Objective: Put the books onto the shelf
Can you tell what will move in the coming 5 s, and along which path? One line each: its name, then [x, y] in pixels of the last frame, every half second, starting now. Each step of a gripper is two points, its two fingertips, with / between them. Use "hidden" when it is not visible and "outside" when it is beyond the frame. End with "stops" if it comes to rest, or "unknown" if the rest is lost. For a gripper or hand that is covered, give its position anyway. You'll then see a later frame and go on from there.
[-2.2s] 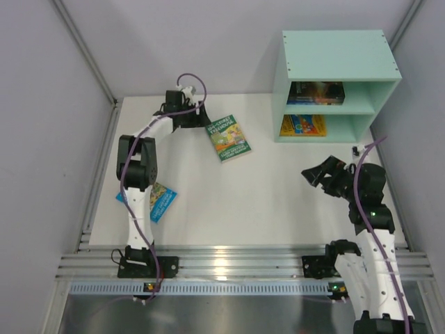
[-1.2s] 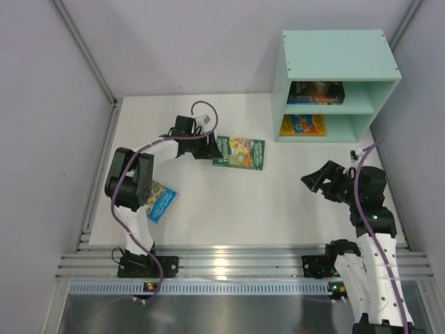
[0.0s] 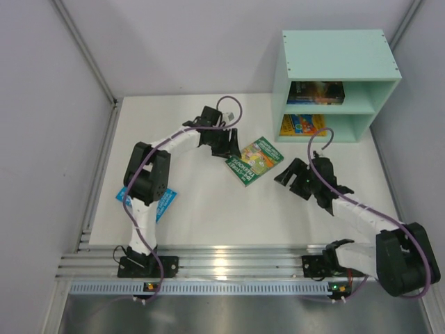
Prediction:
green book: [254, 161] [254, 161] [254, 161] [254, 167] [254, 174] [254, 181] [253, 184] [252, 185] [264, 182] [296, 165] [321, 148]
robot's left gripper: [230, 157]/[241, 157] [233, 183]/[241, 182] [236, 128]/[246, 130] [239, 150]/[247, 152] [239, 177]/[240, 177] [238, 180]/[238, 180] [235, 180]/[235, 180] [235, 180]/[235, 180] [229, 182]/[236, 180] [217, 160]/[234, 156] [215, 172]/[231, 169]
robot's right gripper: [276, 179]/[290, 188] [271, 174]/[282, 181] [266, 169]/[277, 177] [262, 169]/[270, 175] [264, 176]/[274, 182] [262, 180]/[275, 187] [256, 180]/[265, 187] [254, 187]/[258, 193] [264, 192]/[265, 194] [303, 171]/[305, 174] [321, 150]/[322, 154]

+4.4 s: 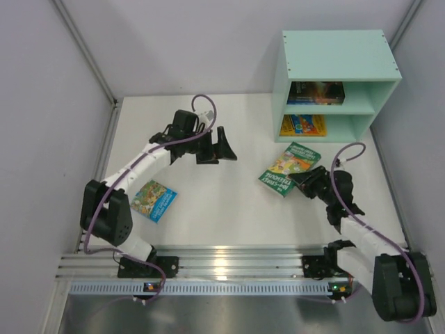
green book: [290, 169] [314, 152] [333, 135] [325, 127] [314, 121] [308, 122] [306, 122] stops
robot's left gripper: [219, 162]/[236, 158] [215, 169]/[231, 166] [218, 169]/[233, 166] [223, 162]/[236, 159] stops
robot's right gripper: [290, 175]/[292, 178] [318, 155]/[319, 158] [329, 140]/[330, 143] [325, 127]/[325, 130] [308, 124]/[308, 128] [301, 123]/[301, 127] [298, 122]/[298, 125] [292, 123]/[292, 131] [294, 128]/[296, 138] [297, 130]/[298, 136] [297, 129]/[298, 132]

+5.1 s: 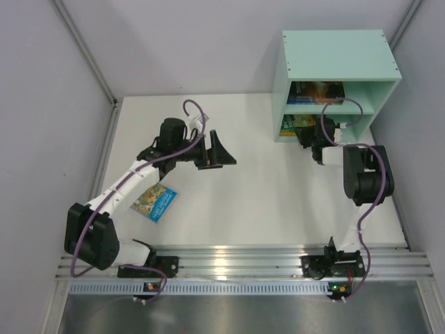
blue book: [147, 197] [147, 197] [147, 197] [147, 197] [147, 197] [150, 196] [176, 190] [241, 177] stops
robot's left gripper: [223, 165]/[236, 161] [213, 160]/[230, 154] [143, 166]/[152, 146] [120, 205]/[129, 183] [104, 187]/[120, 170] [120, 188]/[134, 175] [159, 180]/[171, 171] [192, 182]/[208, 175] [215, 160]/[227, 158] [233, 185]/[241, 184] [232, 150]/[247, 152]
robot's right gripper: [297, 129]/[297, 131] [298, 128]/[299, 133] [294, 146]/[296, 152] [235, 172]/[244, 177] [181, 190]/[193, 194] [165, 198]/[176, 201] [207, 186]/[210, 187] [262, 162]/[271, 165] [260, 184]/[270, 193] [261, 177]/[270, 186] [270, 175]/[280, 184]

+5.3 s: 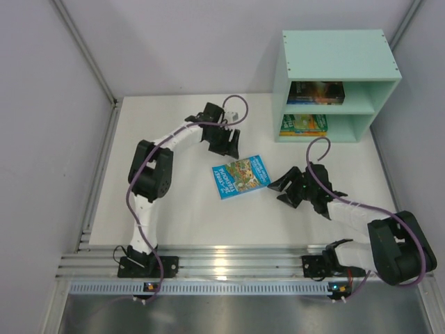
blue book: [241, 177] [250, 192] [249, 191] [248, 191] [252, 191] [271, 176] [313, 167] [325, 138] [327, 128] [326, 119] [314, 116]
robot's left gripper: [225, 155]/[238, 158] [230, 187]/[237, 188] [232, 192]/[234, 191] [230, 192]/[232, 191] [230, 192]/[232, 190] [218, 164]/[234, 158] [213, 159]/[230, 154] [213, 163]/[229, 158] [215, 161]/[230, 156] [216, 159]/[232, 154] [217, 158]/[232, 153]
robot's right gripper: [269, 186]/[278, 196] [270, 192]/[280, 201] [258, 190]/[270, 199] [253, 185]/[262, 196] [255, 195]/[256, 198] [276, 180]/[277, 182] [313, 171]/[314, 174] [324, 143]/[325, 147] [326, 131]/[327, 135] [325, 120]/[325, 124] [307, 119]/[308, 123]

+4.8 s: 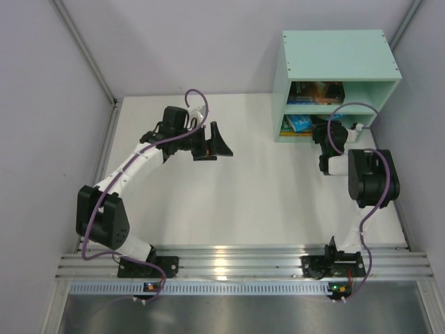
blue book: [315, 116] [311, 117] [308, 118] [307, 118] stops
robot's right gripper: [312, 117]/[313, 121] [305, 120]/[305, 123] [302, 120]/[302, 124] [300, 120]/[301, 124] [296, 121]/[297, 125] [287, 118]/[289, 125] [282, 124]/[284, 132] [284, 127]/[287, 136] [288, 127]/[291, 136] [293, 126]/[295, 133] [293, 125]/[295, 129]

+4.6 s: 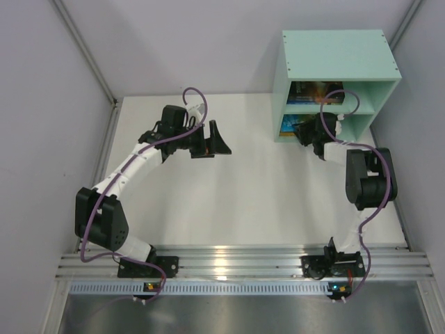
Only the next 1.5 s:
robot's right gripper: [294, 126]/[295, 132] [293, 125]/[294, 128] [291, 124]/[292, 129] [300, 115]/[305, 124]

